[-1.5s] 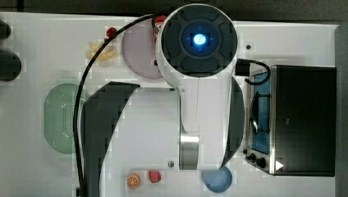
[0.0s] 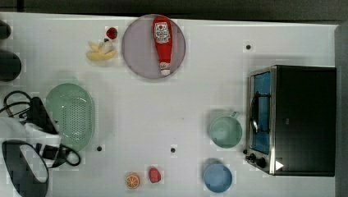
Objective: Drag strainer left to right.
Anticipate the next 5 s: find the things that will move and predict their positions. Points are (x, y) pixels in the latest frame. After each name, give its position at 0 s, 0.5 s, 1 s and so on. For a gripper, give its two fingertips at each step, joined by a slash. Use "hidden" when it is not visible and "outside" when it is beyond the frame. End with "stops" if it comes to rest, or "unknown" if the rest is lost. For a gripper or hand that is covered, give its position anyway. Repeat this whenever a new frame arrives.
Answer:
green oval strainer: (70, 118) (70, 118) (70, 118) (71, 118) (75, 118) (84, 116) (101, 115) (120, 113) (137, 113) (153, 115) (170, 116)
gripper: (62, 151)/(48, 123) (53, 143)/(46, 117) (82, 134)/(81, 111) (95, 126)/(95, 103) (94, 123)/(94, 101) (104, 127)/(105, 105) (115, 130)/(116, 108) (136, 123)/(137, 101) (155, 125)/(155, 103) (165, 123)/(165, 101) (186, 125)/(185, 103)

